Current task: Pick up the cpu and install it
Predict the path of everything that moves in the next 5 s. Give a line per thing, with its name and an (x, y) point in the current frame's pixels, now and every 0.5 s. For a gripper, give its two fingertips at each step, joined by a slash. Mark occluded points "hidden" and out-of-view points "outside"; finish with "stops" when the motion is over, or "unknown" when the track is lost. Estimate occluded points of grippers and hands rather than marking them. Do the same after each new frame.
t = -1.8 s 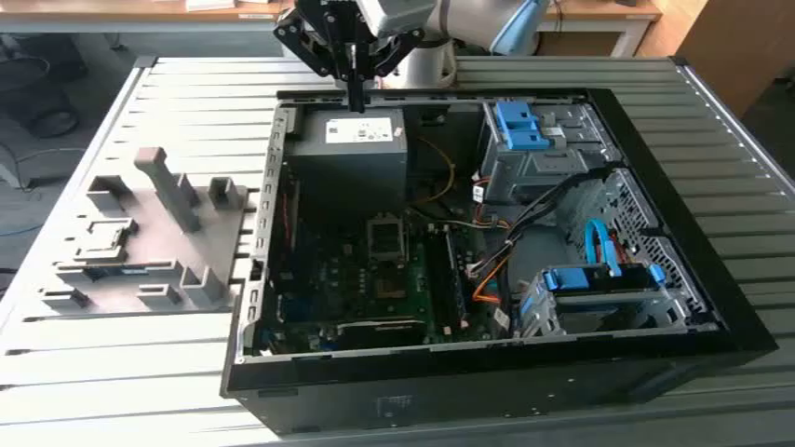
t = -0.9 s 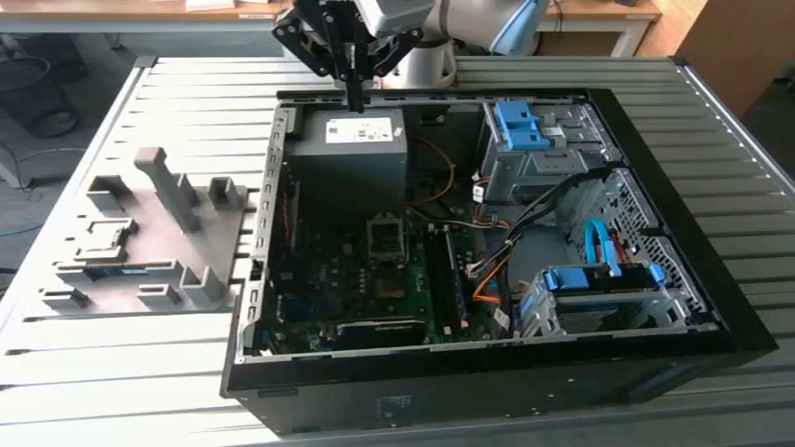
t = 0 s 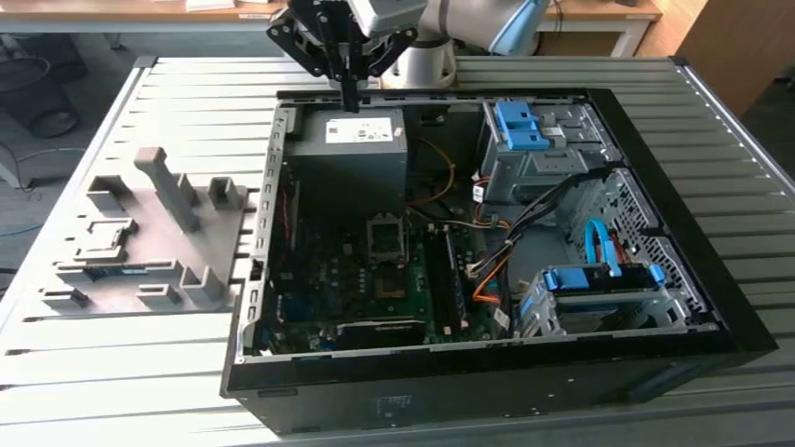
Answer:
gripper: (353, 110)/(353, 110) (347, 110)/(347, 110) (334, 111)/(334, 111) (317, 112)/(317, 112) (295, 113)/(295, 113) (272, 114)/(272, 114) (250, 115)/(250, 115) (227, 116)/(227, 116) (206, 117)/(206, 117) (185, 118)/(185, 118) (163, 119)/(163, 119)

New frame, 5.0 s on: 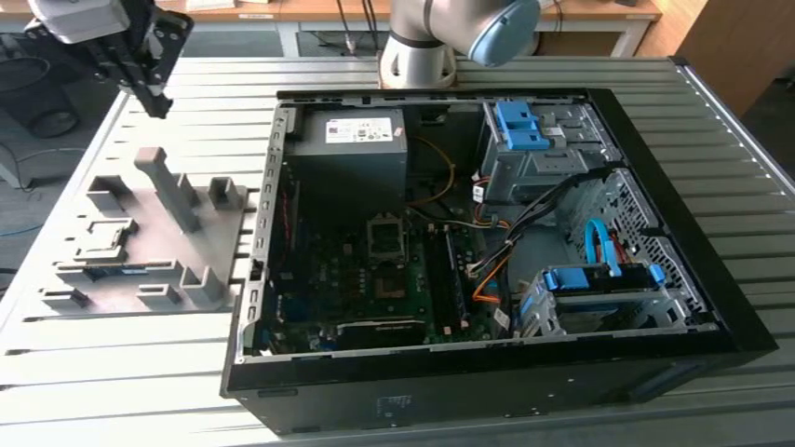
gripper: (163, 119)/(163, 119) (142, 120)/(142, 120) (121, 121)/(121, 121) (102, 123)/(101, 123) (86, 124)/(86, 124) (75, 126)/(75, 126) (76, 133)/(76, 133) (76, 140)/(76, 140) (76, 147)/(76, 147) (78, 154)/(78, 154) (80, 160)/(79, 160)

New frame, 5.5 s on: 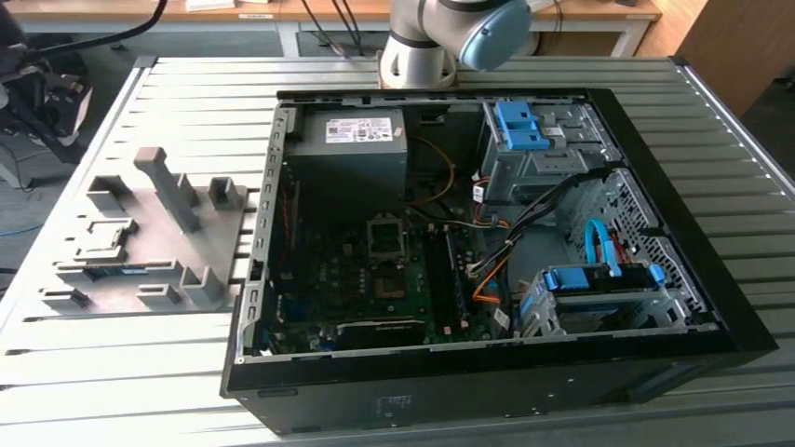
gripper: (81, 166)/(81, 166) (82, 172)/(82, 172) (82, 178)/(82, 178) (82, 183)/(81, 183) (82, 189)/(82, 189) (82, 194)/(82, 194) (82, 199)/(82, 199) (82, 204)/(82, 204) (82, 209)/(82, 209) (79, 214)/(79, 214) (72, 218)/(72, 218)

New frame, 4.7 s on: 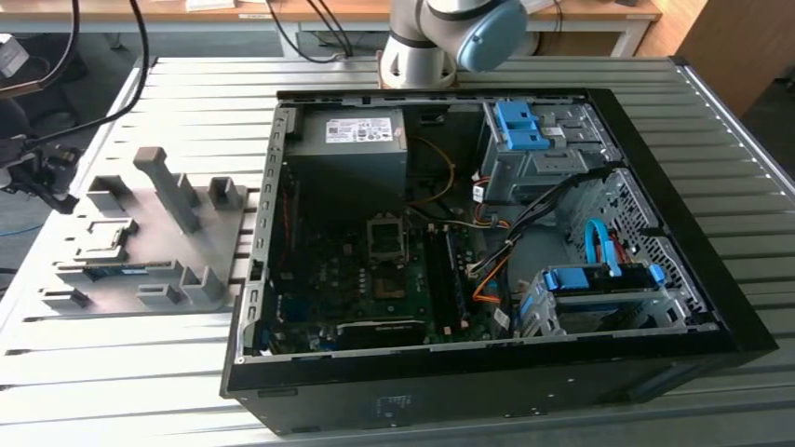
gripper: (75, 215)/(75, 215) (73, 220)/(73, 220) (87, 223)/(86, 223) (95, 226)/(95, 226) stops

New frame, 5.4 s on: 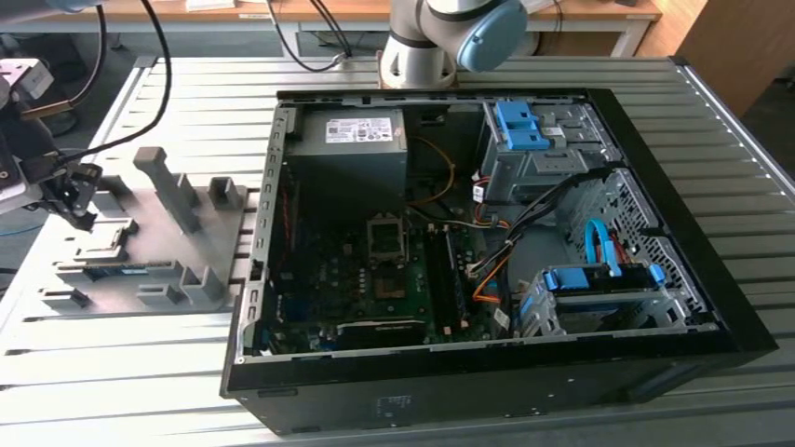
gripper: (94, 231)/(91, 231) (101, 230)/(84, 231) (108, 229)/(74, 230) (110, 229)/(71, 230) (112, 229)/(72, 232) (116, 230)/(76, 234) (121, 233)/(82, 238) (127, 237)/(88, 242) (130, 241)/(92, 245) stops

